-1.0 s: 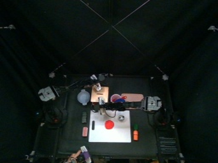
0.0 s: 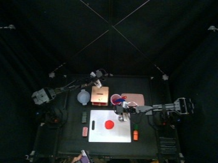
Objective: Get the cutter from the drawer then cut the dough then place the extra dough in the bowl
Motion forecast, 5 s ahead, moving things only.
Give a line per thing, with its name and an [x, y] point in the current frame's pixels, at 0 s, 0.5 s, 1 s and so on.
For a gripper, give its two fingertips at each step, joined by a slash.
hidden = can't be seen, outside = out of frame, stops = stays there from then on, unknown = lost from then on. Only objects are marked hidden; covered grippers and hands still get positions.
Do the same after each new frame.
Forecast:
round metal cutter: [122, 118] hidden hidden hidden hidden hidden hidden hidden [109, 124] stops
left gripper: [107, 80]/[105, 75] [110, 90]/[109, 87] [107, 98]/[107, 96] [106, 103]/[105, 102] [104, 107]/[103, 105] [103, 107]/[103, 105] [103, 108]/[103, 105] [104, 110]/[103, 105] [105, 118]/[104, 112] [105, 124]/[106, 118] [106, 125]/[107, 119]
right gripper: [118, 114]/[118, 111] [123, 120]/[123, 115] [122, 121]/[122, 116] [120, 120]/[120, 117] [113, 120]/[112, 118] [110, 123]/[110, 121] [110, 124]/[109, 122] [110, 126]/[109, 121] stops

